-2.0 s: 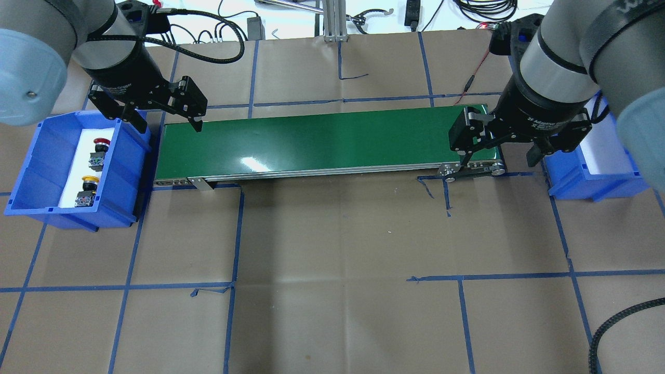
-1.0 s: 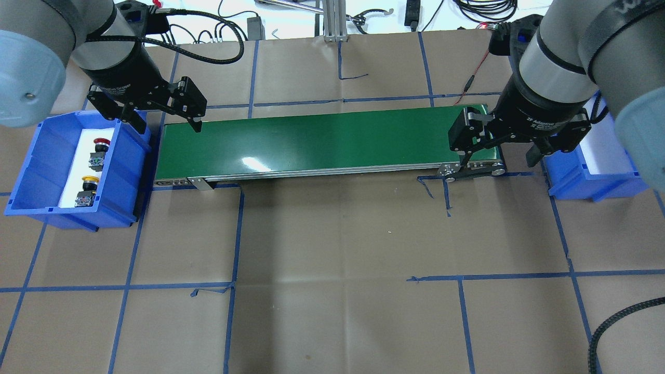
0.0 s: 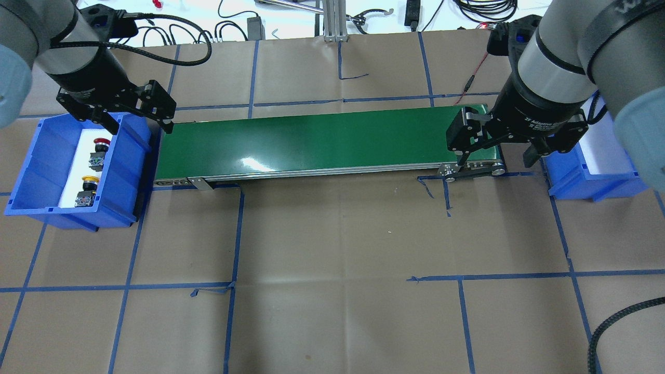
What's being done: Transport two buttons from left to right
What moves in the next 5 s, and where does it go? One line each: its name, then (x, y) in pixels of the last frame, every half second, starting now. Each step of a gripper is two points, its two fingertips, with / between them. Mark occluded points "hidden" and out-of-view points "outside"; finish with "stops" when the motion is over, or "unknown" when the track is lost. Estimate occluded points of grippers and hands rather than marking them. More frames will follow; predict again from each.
yellow-capped push button: (87, 191) (87, 191) (87, 191) (87, 191) (87, 191) (87, 191) (87, 191) (86, 191) (86, 190) (71, 179) (37, 152)
robot's left gripper: (118, 131)/(167, 130) (38, 138)/(85, 138) outside/(38, 154) (14, 163)/(55, 161) (40, 181)/(79, 179) (57, 187)/(94, 185) (64, 190)/(100, 188) (72, 195)/(107, 193) (80, 197)/(103, 196) (76, 188)/(92, 187) (36, 156)/(53, 155)

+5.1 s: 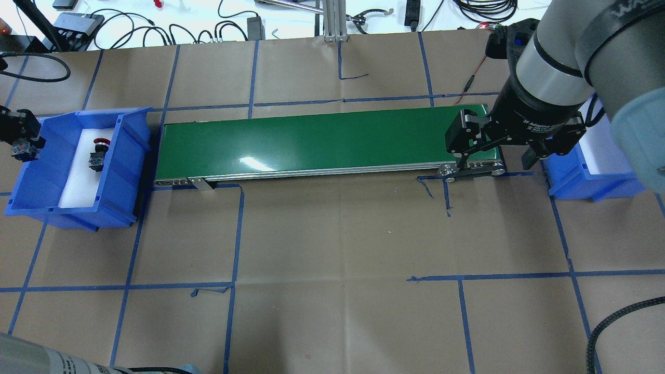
yellow-capped push button: (27, 144) (52, 114) (118, 107) (171, 128) (186, 144) (192, 145) (199, 146) (207, 145) (215, 145) (223, 144) (232, 144)
robot's left gripper: (25, 146)/(43, 145) (50, 115)/(68, 115) (125, 106)/(143, 106) (170, 132)/(187, 132) (183, 148)/(199, 149) (188, 150)/(203, 151) (178, 140)/(205, 141) (152, 112)/(191, 113) (133, 101)/(175, 102) (97, 100)/(140, 100) (46, 110)/(88, 110)

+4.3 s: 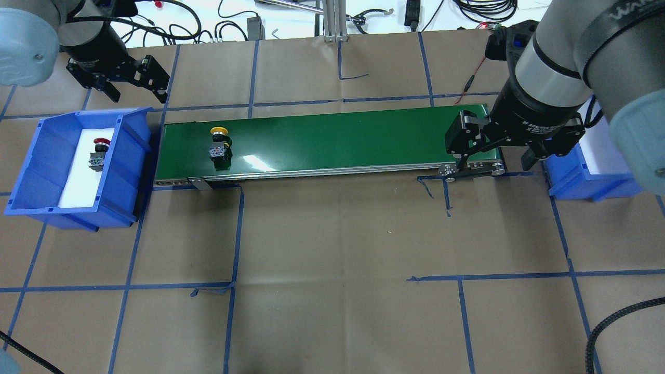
yellow-capped push button: (219, 144) (228, 144) (237, 143) (244, 143) (252, 143) (260, 142) (267, 141) (274, 141) (283, 140) (290, 140) (298, 139)
red-capped push button: (99, 154) (99, 154) (99, 154) (99, 154) (99, 154) (99, 154) (99, 154) (98, 153) (97, 152) (74, 137) (61, 123)
robot's left gripper: (119, 99)/(163, 100) (63, 105)/(106, 105) (33, 116)/(74, 115) (48, 127)/(85, 127) (66, 136)/(101, 136) (80, 148)/(114, 147) (86, 154)/(118, 153) (89, 153)/(114, 152) (94, 150)/(107, 150) (73, 136)/(87, 135) (47, 121)/(62, 120)

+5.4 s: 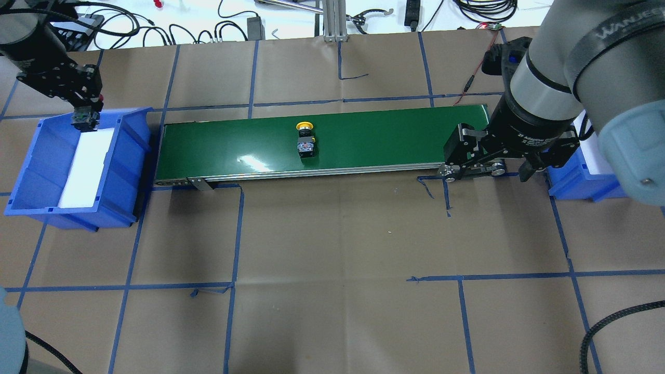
yellow-capped push button: (306, 139) (314, 138) (324, 138) (333, 137) (342, 136) (351, 136) (360, 135) (368, 135) (377, 134) (387, 134) (396, 133)
red-capped push button: (88, 113) (144, 117) (172, 122) (173, 131) (173, 138) (179, 139) (185, 141) (192, 141) (201, 140) (210, 140) (218, 140)
robot's left gripper: (85, 109)/(100, 109) (152, 111)/(168, 111) (170, 116)/(185, 116) (169, 130)/(183, 131) (172, 137)/(185, 137) (175, 138)/(188, 138) (167, 134)/(195, 135) (149, 114)/(187, 116) (134, 108)/(180, 110) (143, 118)/(194, 116) (152, 122)/(204, 120)
robot's right gripper: (459, 174)/(518, 177) (459, 176)/(518, 179) (452, 166)/(506, 169) (434, 142)/(481, 144) (422, 126)/(464, 129) (417, 114)/(459, 117) (407, 117)/(447, 122) (398, 120)/(437, 124) (392, 127)/(430, 131) (387, 128)/(424, 132) (383, 132)/(420, 136)

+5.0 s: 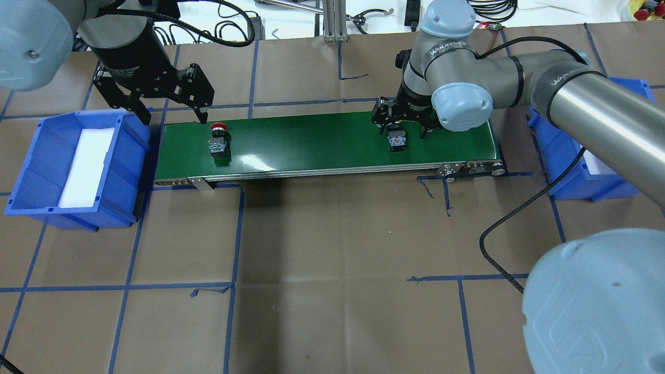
yellow-capped push button: (396, 133) (406, 132) (417, 131) (451, 96) (564, 63) (588, 87) (611, 110) (608, 131) (599, 146) (596, 155) (596, 156)
red-capped push button: (218, 140) (228, 140) (238, 139) (248, 138) (257, 137) (266, 137) (275, 136) (285, 135) (294, 135) (303, 134) (313, 133)
robot's right gripper: (383, 132)/(420, 136) (394, 136)/(430, 138) (408, 141)/(425, 141) (434, 105)/(452, 103) (550, 73)/(572, 70) (622, 87)/(643, 84) (612, 122)/(631, 120) (600, 144)/(617, 142) (589, 159)/(605, 157) (593, 167)/(609, 164) (592, 168)/(609, 166)

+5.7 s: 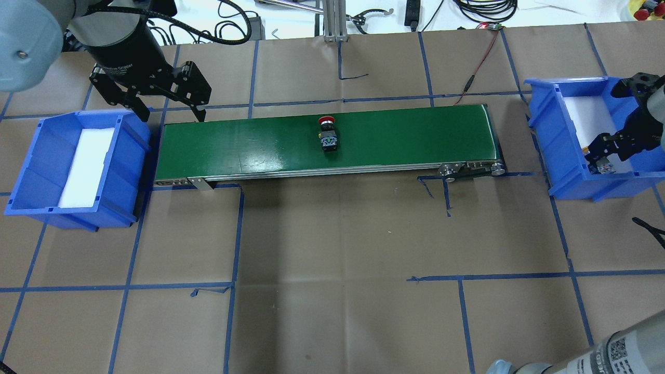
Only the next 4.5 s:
red-capped push button: (327, 133) (337, 132) (347, 131) (356, 131) (365, 130) (374, 130) (383, 130) (393, 130) (402, 128) (407, 128)
robot's right gripper: (593, 160)/(620, 157) (603, 126)/(643, 121) (628, 81)/outside (559, 69)/(609, 61) (482, 76)/(534, 70) (442, 96)/(488, 94) (426, 111)/(468, 111) (399, 124)/(438, 126) (385, 124)/(422, 127) (393, 131)/(427, 133)

